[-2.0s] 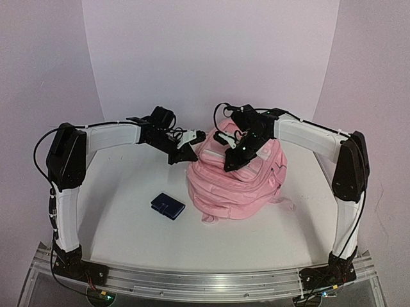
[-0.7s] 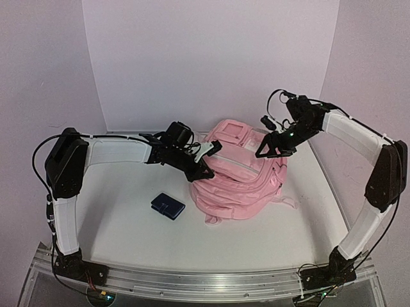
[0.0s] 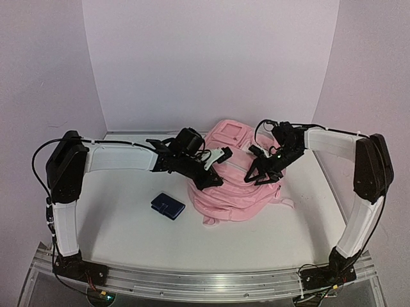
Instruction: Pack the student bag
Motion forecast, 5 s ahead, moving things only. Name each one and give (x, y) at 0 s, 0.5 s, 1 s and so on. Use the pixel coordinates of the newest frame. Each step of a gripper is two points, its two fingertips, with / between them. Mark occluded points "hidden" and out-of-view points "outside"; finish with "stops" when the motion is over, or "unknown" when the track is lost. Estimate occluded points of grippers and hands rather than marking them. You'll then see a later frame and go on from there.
robot's left gripper: (222, 184)/(222, 184) (241, 192)/(241, 193) (251, 189)/(256, 193) (231, 173)/(245, 184) (193, 153)/(214, 157) (190, 154)/(211, 160) (196, 155)/(210, 169) (216, 166)/(219, 184) (225, 174)/(225, 175) (222, 172)/(222, 174) (208, 169)/(208, 173)
robot's right gripper: (245, 181)/(253, 184) (240, 179)/(248, 183) (238, 172)/(247, 177) (245, 182)/(252, 179) (243, 188)/(251, 181) (245, 190)/(250, 184) (247, 187)/(247, 187) (249, 187)/(249, 187) (253, 185)/(253, 185) (259, 175)/(259, 175) (247, 174)/(254, 170)

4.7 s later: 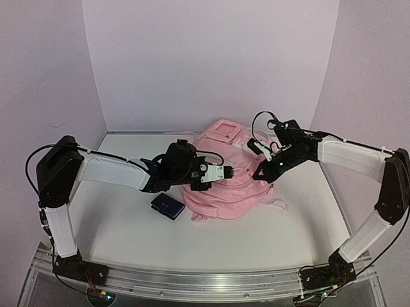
pink backpack: (229, 170) (227, 170) (225, 170) (228, 167) (233, 161) (233, 161) (233, 162) (235, 164) (237, 165) (237, 166) (239, 170)
robot's left gripper: (218, 172)/(218, 173) (199, 161)/(204, 172) (183, 165)/(202, 171) (197, 180)/(213, 179) (190, 160)/(204, 157) (191, 160)/(207, 157) (202, 170)/(217, 165) (192, 151)/(206, 145) (192, 166)/(208, 162) (204, 178)/(220, 177) (209, 159)/(227, 171)
robot's right gripper: (255, 177)/(255, 177) (251, 141)/(264, 138) (245, 138)/(261, 137) (257, 148)/(267, 149) (263, 170)/(273, 172) (267, 131)/(282, 133) (269, 146)/(280, 150) (259, 174)/(270, 177) (263, 140)/(277, 142) (263, 162)/(274, 162) (269, 163)/(279, 165)

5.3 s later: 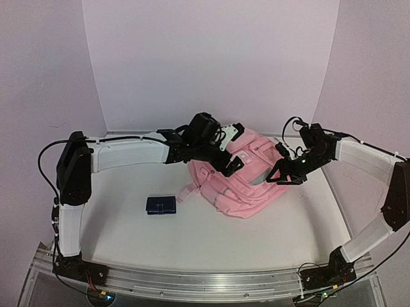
navy blue wallet: (161, 205) (161, 205) (161, 205) (161, 205) (161, 205) (161, 205) (161, 205) (161, 205) (161, 205) (165, 204) (164, 192)
robot's left gripper: (224, 150)/(242, 167) (226, 157)/(237, 170) (233, 164)/(233, 165) (231, 165)/(232, 166) (214, 152)/(214, 152) (216, 158)/(218, 158) (195, 157)/(213, 160) (152, 190)/(173, 184) (135, 208)/(150, 199) (148, 206)/(154, 201) (152, 191)/(152, 191)
robot's right gripper: (267, 180)/(276, 182) (262, 179)/(271, 183) (258, 175)/(266, 180) (265, 180)/(265, 180) (268, 182)/(268, 182) (273, 181)/(273, 181) (274, 177)/(284, 176) (266, 164)/(278, 161) (251, 173)/(262, 170) (242, 171)/(253, 166) (233, 162)/(245, 148)

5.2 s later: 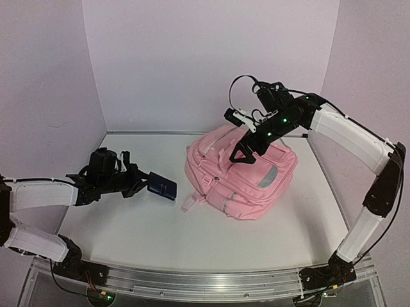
navy blue wallet: (162, 186) (169, 166) (172, 162) (177, 166) (183, 167) (219, 144) (214, 147) (210, 151) (205, 154) (200, 155) (195, 154)
robot's left gripper: (152, 179)/(152, 179) (155, 156)/(156, 156) (172, 155)/(172, 155) (178, 154)/(178, 154) (172, 162)/(170, 139) (158, 141)/(163, 136) (184, 157)/(188, 161) (198, 159)/(198, 160) (192, 153)/(193, 152) (187, 153)/(188, 153) (182, 152)/(183, 152)
robot's right gripper: (230, 160)/(242, 144) (204, 178)/(211, 150) (186, 180)/(189, 153) (193, 174)/(192, 161) (197, 171)/(198, 167) (218, 151)/(220, 149) (211, 161)/(212, 161) (210, 165)/(210, 165) (227, 146)/(235, 142) (232, 161)/(239, 148) (230, 160)/(236, 142)

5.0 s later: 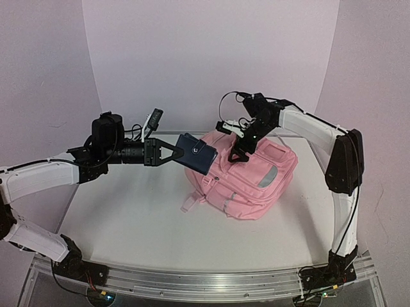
pink backpack: (240, 173) (240, 173) (235, 180) (224, 192) (224, 191) (224, 191) (224, 191) (224, 192) stops
navy blue wallet: (195, 153) (194, 156) (190, 166) (191, 164) (194, 164) (199, 163) (198, 163) (199, 164) (201, 164) (203, 164) (204, 166)
robot's left gripper: (182, 152)/(183, 152) (180, 154)/(181, 154) (178, 164)/(179, 164) (181, 162)/(182, 162) (185, 159)/(187, 160) (190, 161)/(191, 161) (189, 160)/(190, 160) (189, 161)/(190, 161) (192, 162)/(193, 162) (194, 161)/(195, 161) (197, 163)/(198, 163)
robot's right gripper: (230, 160)/(236, 143) (231, 152)/(231, 152) (216, 162)/(216, 161) (211, 164)/(211, 164) (209, 162)/(213, 161) (222, 163)/(226, 157) (219, 175)/(221, 166) (220, 173)/(220, 172) (221, 172)/(221, 172) stops

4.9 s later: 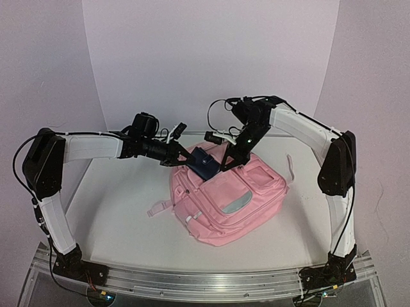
navy blue wallet: (204, 164) (206, 172) (211, 179) (215, 181) (217, 181) (217, 181) (217, 180) hidden hidden hidden hidden
robot's left gripper: (194, 162)/(195, 161) (199, 171)/(199, 171) (207, 177)/(207, 176) (212, 179)/(213, 178) (208, 183)/(215, 181) (204, 178)/(213, 179) (205, 177)/(212, 182) (215, 185)/(217, 187) (204, 174)/(214, 178) (189, 158)/(201, 163) (200, 172)/(202, 173)
robot's right gripper: (222, 169)/(222, 169) (224, 170)/(224, 170) (224, 171)/(224, 171) (224, 171)/(224, 171) (222, 168)/(222, 168) (219, 167)/(219, 167) (219, 167)/(219, 167) (221, 169)/(221, 169) (218, 163)/(220, 160) (225, 158)/(234, 150) (227, 172)/(237, 166)

